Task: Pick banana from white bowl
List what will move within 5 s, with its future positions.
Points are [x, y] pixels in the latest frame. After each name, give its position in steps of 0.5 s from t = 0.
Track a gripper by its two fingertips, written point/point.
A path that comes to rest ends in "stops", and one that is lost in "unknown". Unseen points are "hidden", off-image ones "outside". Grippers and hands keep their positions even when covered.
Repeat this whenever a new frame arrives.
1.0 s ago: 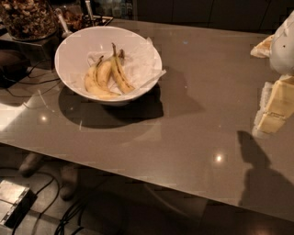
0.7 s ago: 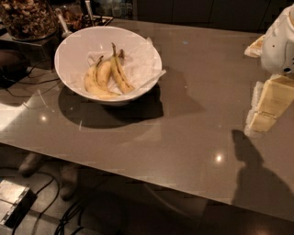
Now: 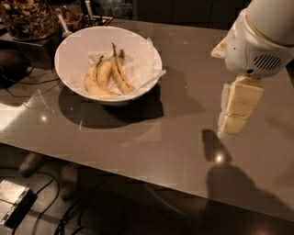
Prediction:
robot gripper: [226, 137]/[212, 55] [214, 135]/[203, 53] [176, 128]/[173, 51] [160, 119]/[162, 47] [143, 110]/[150, 42] [128, 102]/[140, 39] [118, 97]/[135, 39] [110, 92]/[132, 42] [104, 86]/[135, 49] [110, 81]/[134, 56] [113, 82]/[134, 63]

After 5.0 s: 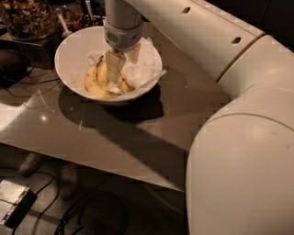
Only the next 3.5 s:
spotted yellow banana: [121, 76] [121, 76] [121, 76] [122, 76] [117, 74] [113, 71] [116, 65] [117, 61]
robot gripper: [113, 82]/[134, 63] [114, 87]/[134, 70] [115, 91]/[132, 79] [120, 92]/[130, 85] [120, 91]/[129, 83] [120, 87]/[128, 79] [124, 82]/[130, 73] [126, 78]/[131, 68]

